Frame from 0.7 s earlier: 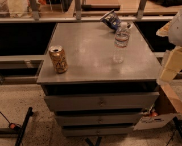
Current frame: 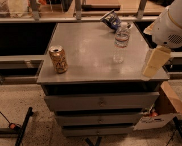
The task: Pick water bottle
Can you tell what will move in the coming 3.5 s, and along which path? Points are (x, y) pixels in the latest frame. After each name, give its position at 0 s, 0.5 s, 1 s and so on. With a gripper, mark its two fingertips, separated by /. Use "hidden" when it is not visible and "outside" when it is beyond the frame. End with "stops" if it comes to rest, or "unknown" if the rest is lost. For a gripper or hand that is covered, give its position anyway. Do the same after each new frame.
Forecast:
clear plastic water bottle: (121, 43) (121, 43) (121, 43) (121, 43) (121, 43) (121, 43) (118, 44) (119, 38)
robot gripper: (145, 78)/(145, 32) (143, 75)/(146, 30) (142, 67)/(151, 27) (138, 57)/(152, 24) (129, 52)/(141, 27) (121, 47)/(129, 31) (116, 44)/(122, 34) (117, 39)/(123, 28)

